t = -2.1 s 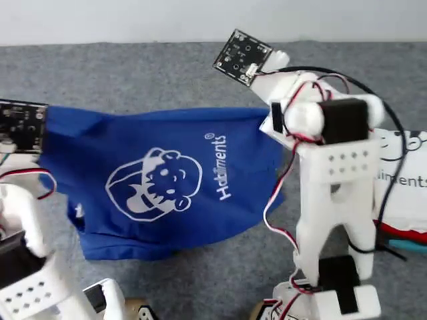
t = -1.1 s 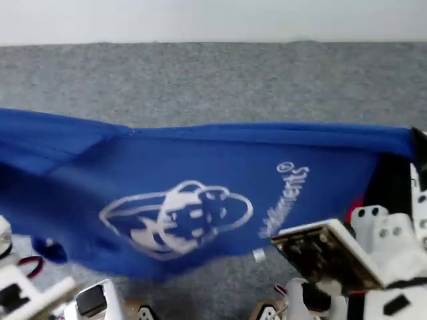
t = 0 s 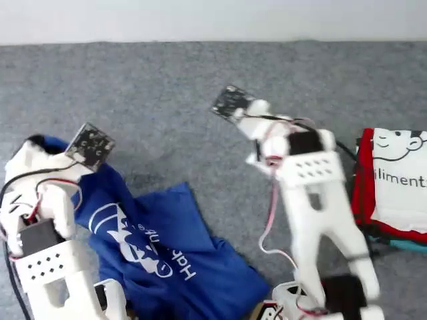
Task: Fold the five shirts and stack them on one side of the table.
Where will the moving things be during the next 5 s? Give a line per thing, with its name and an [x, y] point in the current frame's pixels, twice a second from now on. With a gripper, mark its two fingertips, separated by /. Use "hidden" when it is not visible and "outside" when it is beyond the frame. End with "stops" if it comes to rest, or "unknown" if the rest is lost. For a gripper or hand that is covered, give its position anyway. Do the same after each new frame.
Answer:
blue T-shirt with white print: [156, 243] [157, 245] [157, 246] [158, 246] [161, 239] [168, 222] [176, 203] [185, 179] [184, 154] [180, 127] [172, 102]
left gripper: [45, 143]/[41, 137] [36, 172]/[32, 167] [40, 175]/[36, 171] [43, 177]/[39, 173] [40, 167]/[36, 163] [34, 142]/[30, 136] [44, 109]/[39, 104] [76, 66]/[72, 61] [72, 38]/[67, 34] [59, 15]/[53, 11] outside
right gripper: [267, 155]/[278, 147] [181, 185]/[197, 175] [170, 193]/[182, 185] [165, 197]/[172, 191] [180, 178]/[184, 174] [214, 137]/[218, 133] [247, 106]/[251, 102] [277, 90]/[281, 86] [283, 67]/[287, 63] [283, 42]/[288, 38] [305, 34]/[310, 30]

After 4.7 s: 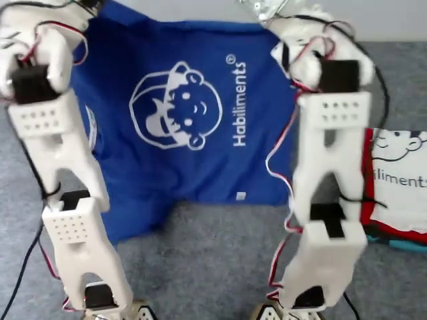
blue T-shirt with white print: [179, 117] [168, 92] [179, 148] [190, 165] [192, 152] [192, 145] [192, 160] [192, 174] [191, 188] stops
left gripper: [53, 5]/[48, 2] outside [13, 11]/[7, 7] [97, 46]/[93, 43] [123, 29]/[117, 22] [123, 31]/[117, 25] [122, 94]/[117, 92] [121, 158]/[117, 158] [119, 221]/[116, 225] [118, 218]/[115, 223] [113, 204]/[102, 221]
right gripper: [284, 32]/[288, 28] [319, 36]/[324, 31] [332, 78]/[338, 72] [285, 95]/[289, 91] [275, 61]/[280, 57] [277, 65]/[282, 61] [282, 98]/[286, 96] [286, 132]/[290, 132] [291, 166]/[295, 167] [288, 184]/[292, 185] [289, 177]/[297, 183]

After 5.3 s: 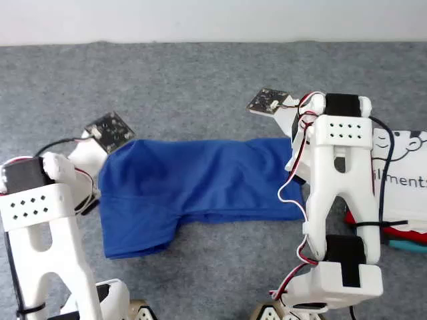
left gripper: [102, 188]/[90, 207] [103, 154]/[113, 161] [115, 150]/[127, 148] [109, 150]/[115, 148] [110, 148]/[115, 146] [102, 146]/[109, 144] [85, 129]/[94, 127] [21, 145]/[31, 143] outside outside outside
right gripper: [291, 169]/[302, 177] [271, 148]/[284, 142] [268, 148]/[279, 144] [276, 150]/[283, 147] [276, 150]/[281, 147] [278, 150]/[285, 147] [275, 151]/[284, 148] [229, 165]/[242, 161] [178, 212]/[189, 202] [128, 259]/[136, 243] [129, 251]/[132, 247]

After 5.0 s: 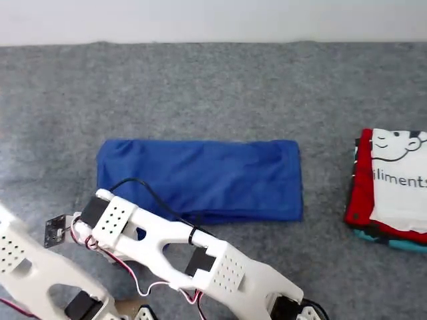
blue T-shirt with white print: [190, 188] [197, 185] [199, 183] stops
right gripper: [129, 251]/[132, 247] [131, 221]/[134, 217] [140, 195]/[145, 187] [144, 177]/[155, 167] [146, 172]/[158, 162] [149, 173]/[162, 163] [168, 172]/[181, 166] [238, 169]/[252, 176] [265, 170]/[277, 177] [273, 173]/[285, 180] [278, 174]/[287, 180]

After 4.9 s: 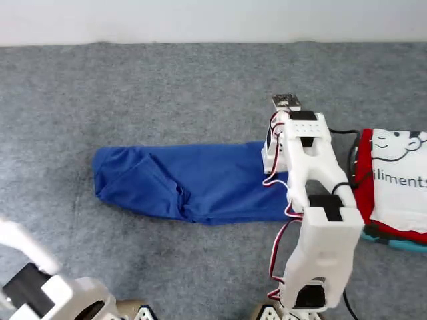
blue T-shirt with white print: [199, 182] [200, 183] [230, 187] [214, 185] [198, 183] [184, 182] [181, 182] stops
left gripper: outside outside outside outside outside [16, 219]/[21, 220] [29, 232]/[34, 233] stops
right gripper: [277, 173]/[288, 180] [283, 179]/[287, 181] [314, 180]/[318, 182] [267, 179]/[271, 179] [220, 178]/[224, 176] [179, 174]/[183, 170] [160, 158]/[165, 154] [156, 149]/[165, 142] [198, 151]/[210, 145] [167, 201]/[179, 193] [171, 169]/[182, 161]

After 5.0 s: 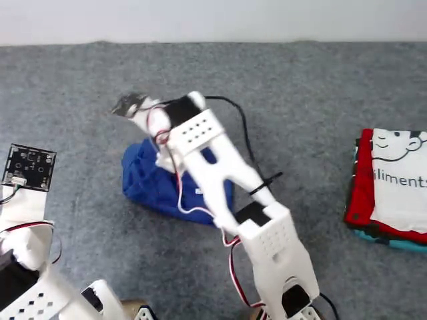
left gripper: [31, 235]/[36, 236] [27, 237]/[32, 238] [22, 239]/[28, 240] stops
right gripper: [171, 169]/[182, 161] [178, 166]/[188, 160] [184, 164]/[193, 158] [186, 166]/[193, 161] [180, 169]/[186, 165] [172, 165]/[177, 161] [173, 167]/[178, 163] [168, 171]/[174, 167] [158, 183]/[163, 179] [173, 173]/[179, 169] [166, 183]/[172, 179]

